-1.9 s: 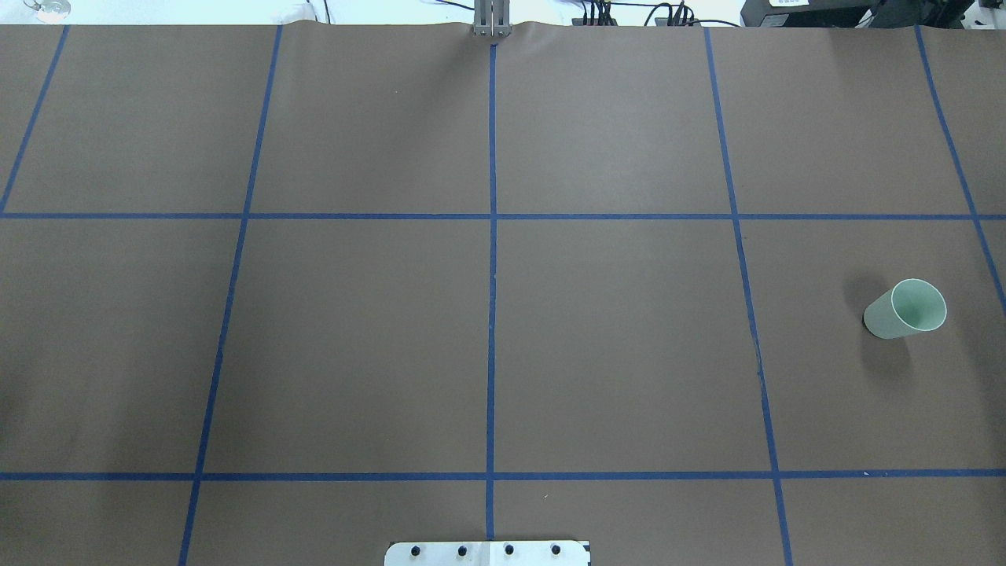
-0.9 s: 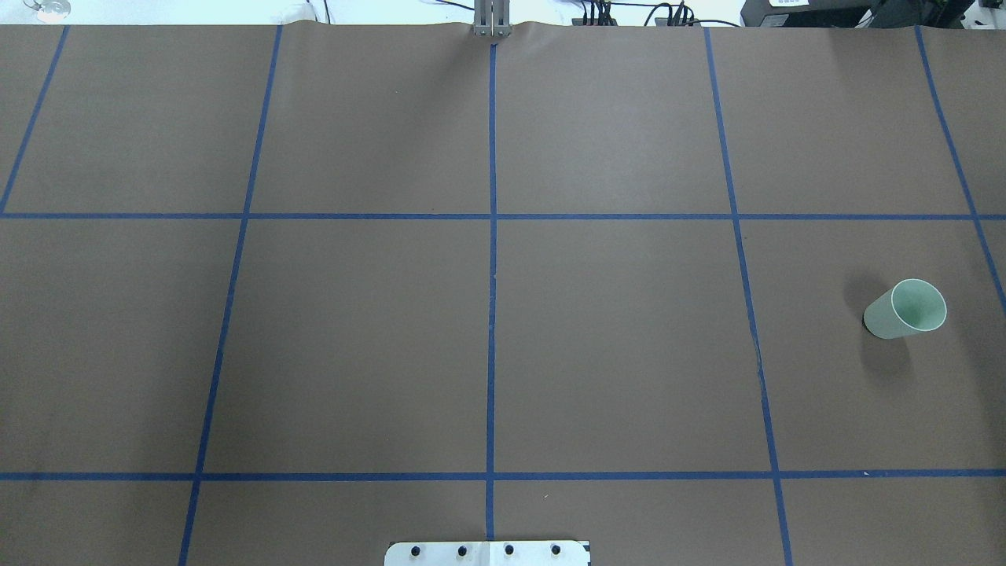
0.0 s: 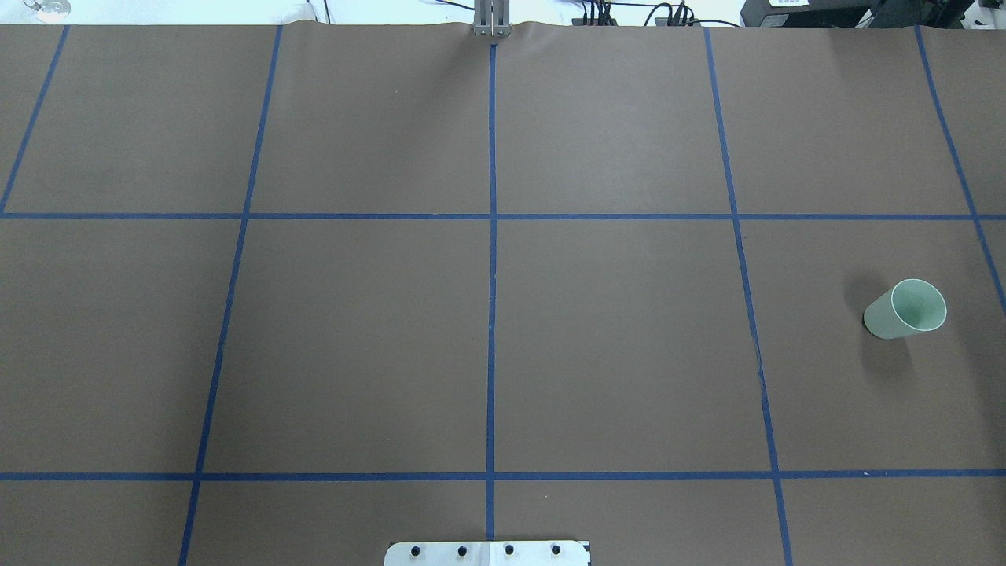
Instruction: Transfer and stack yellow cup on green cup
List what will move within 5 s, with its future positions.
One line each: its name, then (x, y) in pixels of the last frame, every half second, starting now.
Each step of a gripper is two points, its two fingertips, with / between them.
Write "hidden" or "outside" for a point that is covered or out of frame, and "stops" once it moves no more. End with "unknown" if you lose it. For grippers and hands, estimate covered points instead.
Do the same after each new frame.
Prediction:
yellow cup: hidden hidden hidden hidden hidden (57, 121) (149, 149) (281, 210) (351, 235) (382, 232) (405, 232)
robot's left gripper: outside outside outside outside outside outside/(1, 134) (195, 140)/(189, 192) (328, 208)/(326, 258) (403, 229)/(407, 278) (422, 219)/(428, 267) (431, 217)/(438, 265)
robot's right gripper: outside outside outside outside outside outside outside (858, 101)/(902, 112) (665, 89)/(720, 113) (529, 120)/(598, 145) (459, 160)/(537, 179)

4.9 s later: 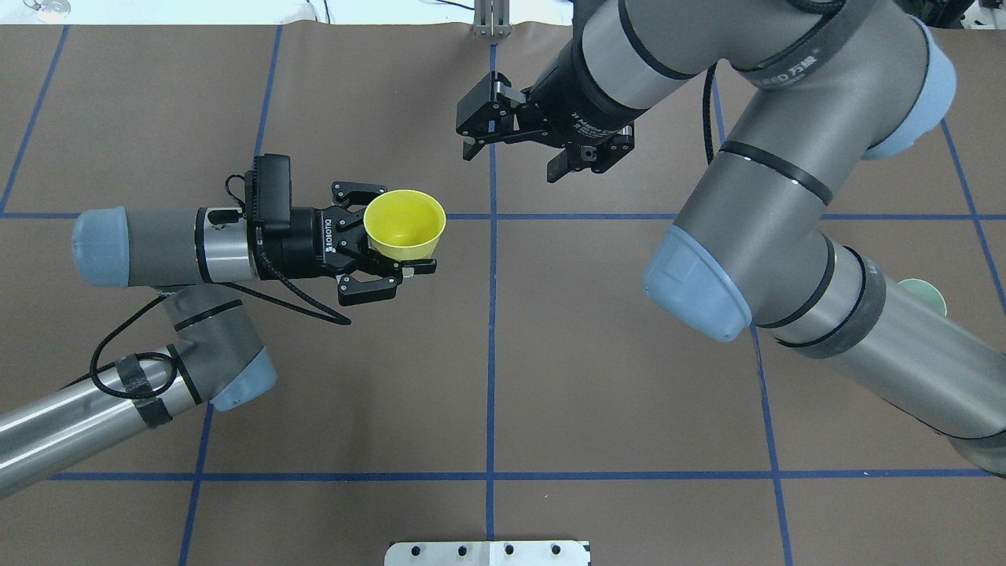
yellow cup: (404, 230) (408, 237) (412, 244) (415, 250) (416, 252) (416, 253) (418, 257) (420, 262) (424, 264) (431, 264) (463, 242)
robot's left gripper: (430, 216)/(437, 264) (435, 225)/(442, 274) (440, 233)/(446, 282) (441, 233)/(447, 283) (441, 233)/(447, 282) (443, 234)/(448, 284) (444, 239)/(450, 289) (447, 246)/(452, 296) (448, 246)/(452, 297) (444, 237)/(449, 306) (442, 237)/(448, 306)
robot's right gripper: (472, 150)/(549, 171) (453, 180)/(532, 195) (455, 217)/(533, 216) (440, 239)/(518, 235) (431, 254)/(506, 248) (431, 261)/(494, 256) (435, 261)/(485, 256) (439, 261)/(479, 257) (452, 261)/(464, 260) (457, 259)/(461, 259) (479, 250)/(482, 249)

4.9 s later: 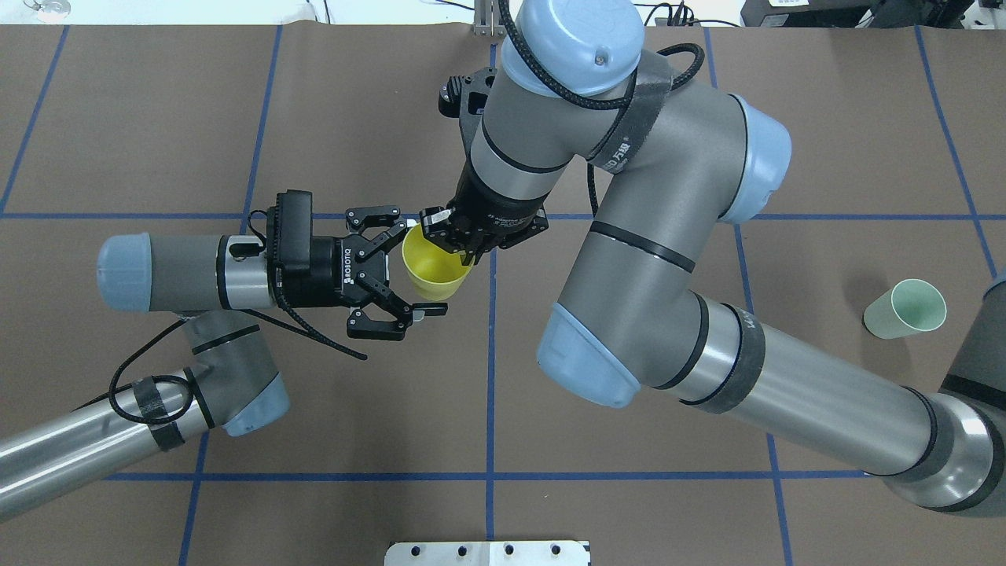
yellow cup: (439, 263) (523, 191) (611, 126) (706, 100) (788, 114) (843, 151) (899, 187) (936, 219) (939, 226) (938, 236) (947, 261)
robot's left gripper: (443, 237)/(449, 306) (442, 237)/(448, 306) (415, 202)/(429, 266) (304, 127)/(332, 181) (148, 71)/(187, 117) outside/(17, 115) outside outside outside outside outside
robot's right gripper: (466, 256)/(470, 256) (535, 208)/(538, 208) (637, 125)/(640, 125) (730, 97)/(733, 97) (814, 113)/(816, 113) (865, 146)/(867, 146) (922, 184)/(925, 184) (959, 217)/(962, 216) (962, 221)/(965, 220) (960, 233)/(963, 232) (963, 257)/(965, 256)

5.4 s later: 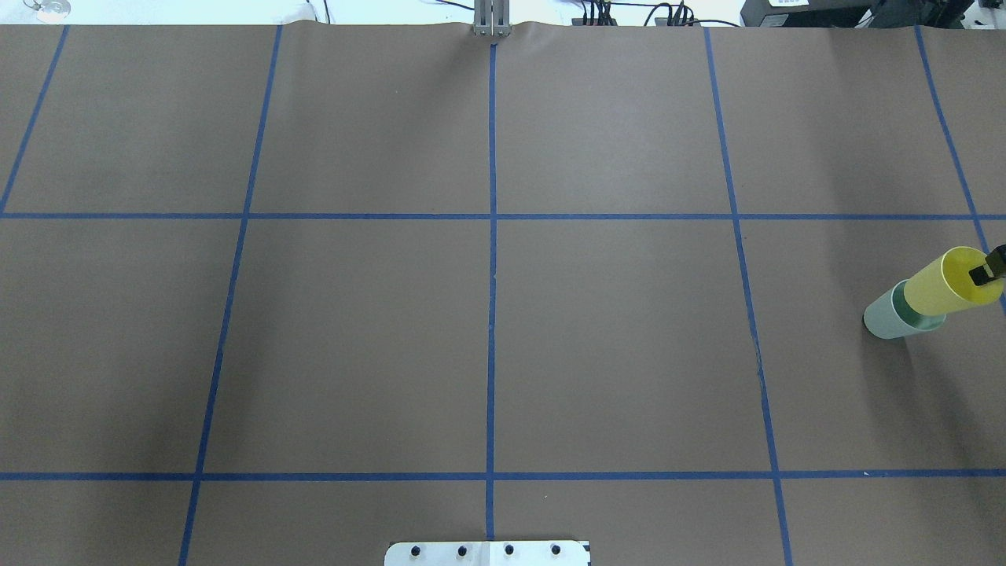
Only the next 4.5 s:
yellow cup: (954, 281) (947, 291) (923, 302) stops
robot's right gripper: (974, 278)/(976, 277) (977, 284)/(979, 283) (972, 280)/(975, 279) (954, 275)/(992, 266) (983, 249)/outside outside outside outside stops

